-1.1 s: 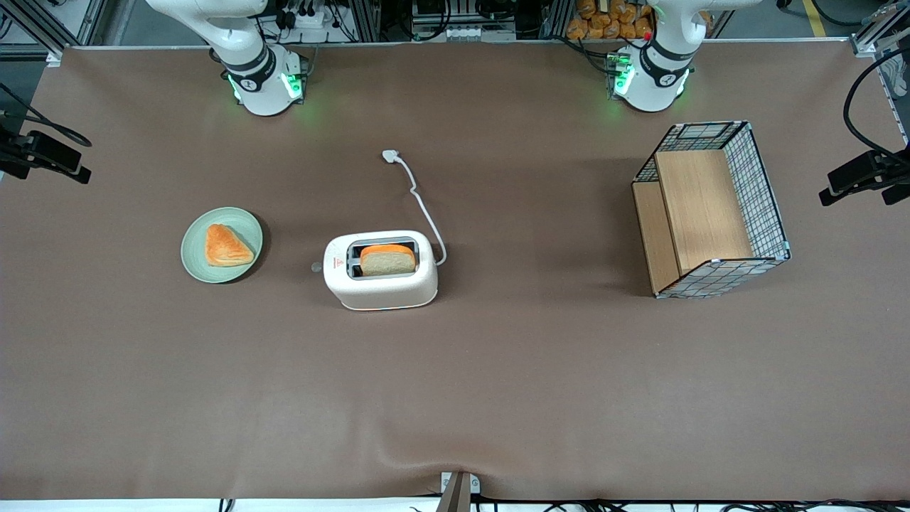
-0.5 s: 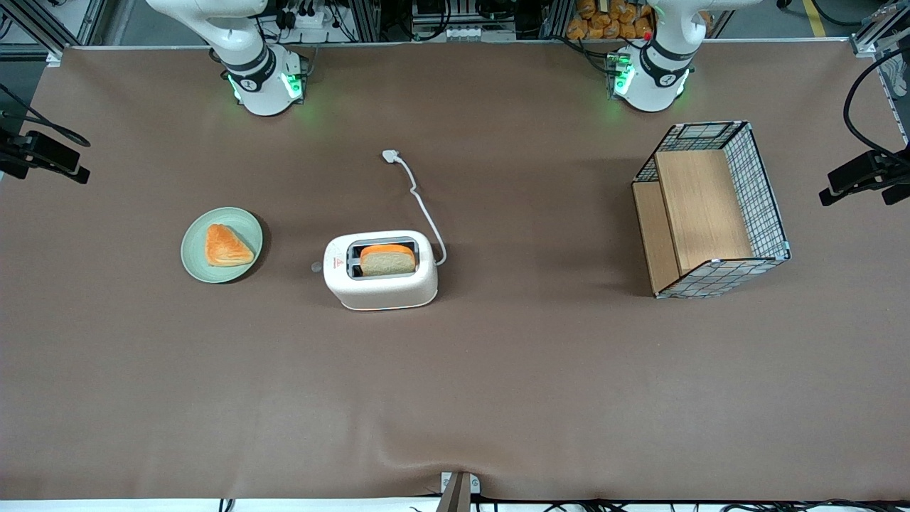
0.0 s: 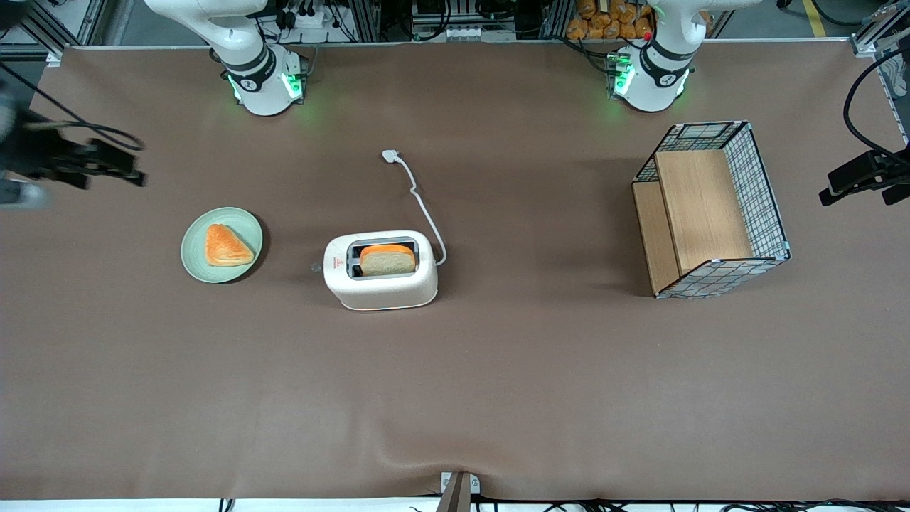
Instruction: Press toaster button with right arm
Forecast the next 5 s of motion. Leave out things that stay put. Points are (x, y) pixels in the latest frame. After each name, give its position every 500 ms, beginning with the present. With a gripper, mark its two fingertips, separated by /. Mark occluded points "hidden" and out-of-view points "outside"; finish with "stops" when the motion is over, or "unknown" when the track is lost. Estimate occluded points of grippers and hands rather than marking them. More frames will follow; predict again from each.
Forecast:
gripper: (88, 183)/(140, 181) (201, 210)/(245, 205) (248, 221)/(271, 218) (298, 234)/(299, 234) (314, 256)/(314, 256) (318, 261)/(319, 261) (323, 265)/(323, 265) (324, 269)/(325, 270) (324, 270)/(324, 270) (322, 275)/(323, 275) (288, 278)/(301, 281)

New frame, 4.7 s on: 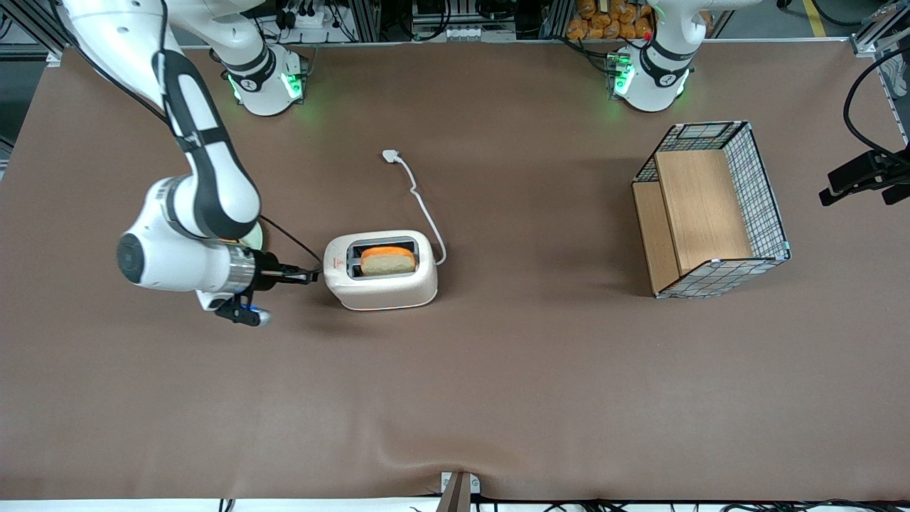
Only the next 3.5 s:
gripper: (317, 276)/(317, 276) (266, 281)/(287, 286) (200, 269)/(240, 270) (120, 234)/(166, 232) (85, 189)/(138, 184) (71, 176)/(125, 177) (57, 179)/(112, 182) (56, 178)/(111, 181)

